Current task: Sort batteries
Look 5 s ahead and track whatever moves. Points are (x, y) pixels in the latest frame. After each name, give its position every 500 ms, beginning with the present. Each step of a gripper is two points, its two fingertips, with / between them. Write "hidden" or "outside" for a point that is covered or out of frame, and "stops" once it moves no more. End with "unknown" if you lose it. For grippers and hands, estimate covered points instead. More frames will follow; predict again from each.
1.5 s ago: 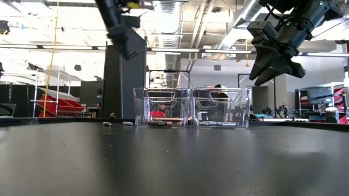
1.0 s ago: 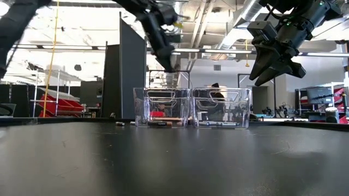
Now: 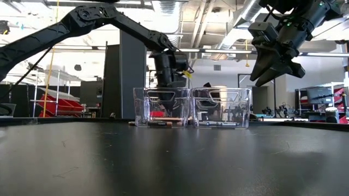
black and copper battery: (170, 113) (170, 117) (169, 121) stops
black and copper battery: (133, 124) (133, 124) (133, 124) (133, 124) (133, 124) (133, 124) (133, 124) (126, 124) (110, 124) (88, 124) (74, 124)
silver battery: (139, 124) (139, 124) (139, 124) (139, 124) (139, 124) (139, 124) (139, 124) (134, 124) (125, 125) (109, 125) (98, 126)
left gripper: (169, 115)/(171, 114) (168, 116)/(170, 115) (168, 117)/(170, 116) (167, 95)/(169, 94) (140, 79)/(142, 77) (130, 99)/(131, 97) (132, 119)/(134, 117) (130, 124)/(132, 122) (118, 121)/(121, 120) (102, 111)/(105, 110) (85, 107)/(93, 106)

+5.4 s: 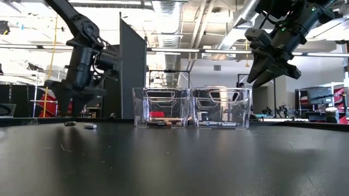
black and copper battery: (70, 124) (73, 125) (78, 125) (83, 125) (88, 125) (87, 126) (85, 126) (83, 126) (81, 126) (93, 117) (113, 84)
left gripper: (63, 117)/(75, 118) (55, 124)/(67, 126) (64, 125)/(76, 126) (73, 126)/(86, 125) (83, 127)/(95, 125) (79, 127)/(94, 126) (78, 128)/(90, 127) (78, 128)/(86, 128) (79, 128)/(85, 128) (88, 118)/(92, 119) (109, 85)/(112, 86)

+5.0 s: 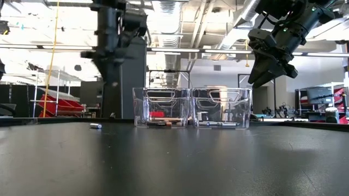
black and copper battery: (113, 84) (138, 88) (158, 94) (158, 109) (159, 121) stops
left gripper: (109, 85)/(112, 86) (135, 90)/(138, 89) (157, 96)/(159, 95) (157, 109)/(160, 107) (157, 112)/(159, 111) (151, 78)/(154, 76) (114, 63)/(117, 61) (93, 83)/(99, 82) (89, 100)/(97, 99) (88, 115)/(97, 114) (89, 127)/(99, 124)

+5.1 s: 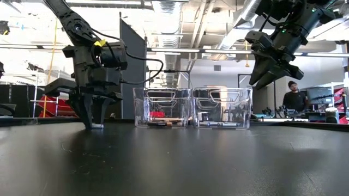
silver battery: (97, 126) (98, 126) (100, 126) (111, 114) (137, 86) (174, 59) (205, 74) (216, 104) (215, 119) (214, 123) (214, 123)
left gripper: (89, 129)/(99, 126) (92, 129)/(100, 126) (94, 129)/(100, 126) (106, 117)/(111, 115) (133, 89)/(138, 87) (173, 62)/(176, 59) (204, 76)/(206, 73) (215, 106)/(217, 104) (214, 120)/(216, 118) (214, 121)/(217, 119) (211, 112)/(215, 110)

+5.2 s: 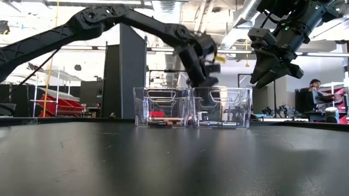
left gripper: (210, 108)/(213, 106) (197, 76)/(199, 74) (180, 57)/(183, 53) (142, 42)/(145, 36) (115, 44)/(117, 38) (103, 45)/(103, 39) (96, 40)/(93, 35) (95, 48)/(92, 43) (95, 53)/(93, 49) stops
right gripper: (251, 83)/(256, 88) (251, 83)/(256, 88) (251, 83)/(255, 88) (249, 83)/(253, 87) (240, 79)/(245, 84) (240, 78)/(244, 82) (240, 71)/(243, 75) (244, 58)/(246, 63) (263, 44)/(261, 52) (282, 35)/(276, 45) (287, 41)/(279, 48)

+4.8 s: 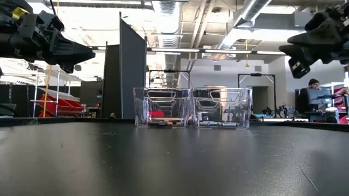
right gripper: (287, 40)/(279, 48) (287, 41)/(279, 47) (279, 67)/(276, 71) (276, 78)/(275, 81) stops

